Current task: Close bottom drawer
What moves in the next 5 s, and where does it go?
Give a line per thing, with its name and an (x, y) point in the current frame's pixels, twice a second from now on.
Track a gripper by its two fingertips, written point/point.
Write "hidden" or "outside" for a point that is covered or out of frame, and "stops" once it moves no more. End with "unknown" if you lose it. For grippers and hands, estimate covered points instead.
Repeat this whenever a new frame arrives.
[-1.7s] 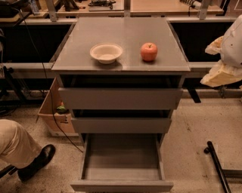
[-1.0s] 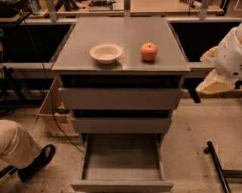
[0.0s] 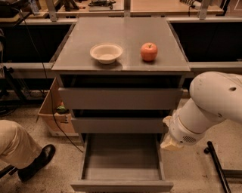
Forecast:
robot gripper: (161, 146)/(163, 121) (161, 146)/(164, 121) (160, 153)/(163, 131) (158, 164)/(161, 144) (157, 172)/(160, 154) (154, 174)/(157, 156) (151, 176)/(155, 159) (148, 183)/(153, 167) (146, 189)/(151, 174) (143, 188)/(149, 173) (140, 186)/(145, 171)

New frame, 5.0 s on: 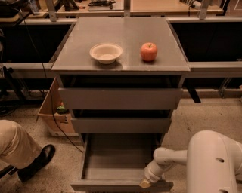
grey drawer: (122, 161) (122, 159) (122, 156) (122, 154) (121, 152) (122, 152) stops
robot gripper: (140, 186)/(145, 171) (138, 184)/(143, 171) (137, 182)/(141, 170) (135, 179)/(138, 168) (133, 176)/(135, 167) (130, 175)/(132, 163) (127, 175)/(130, 158) (125, 175)/(128, 156) (125, 178)/(128, 156) stops

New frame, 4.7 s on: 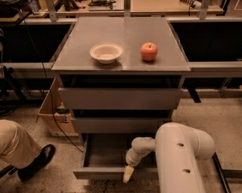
grey drawer: (122, 151) (122, 150) (122, 149) (122, 148) (122, 146) (122, 143) stops
robot gripper: (125, 182)/(127, 156) (125, 179)/(127, 157) (126, 176)/(127, 158) (126, 172)/(127, 159) (126, 168)/(126, 157) (124, 165)/(125, 152) (124, 165)/(125, 147) (126, 166)/(127, 148) (130, 167)/(132, 155) (133, 168)/(136, 160) (134, 169)/(136, 162)

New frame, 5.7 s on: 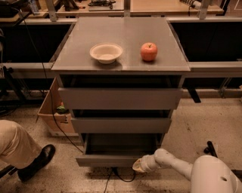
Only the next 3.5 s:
grey drawer: (122, 141) (122, 139) (122, 135) (122, 133) (122, 131) stops
robot gripper: (133, 168)/(135, 162) (129, 164)/(132, 159) (125, 158)/(127, 153) (122, 153)/(125, 148) (118, 150)/(121, 145) (114, 147)/(116, 142) (113, 146)/(115, 141) (127, 150)/(129, 145)

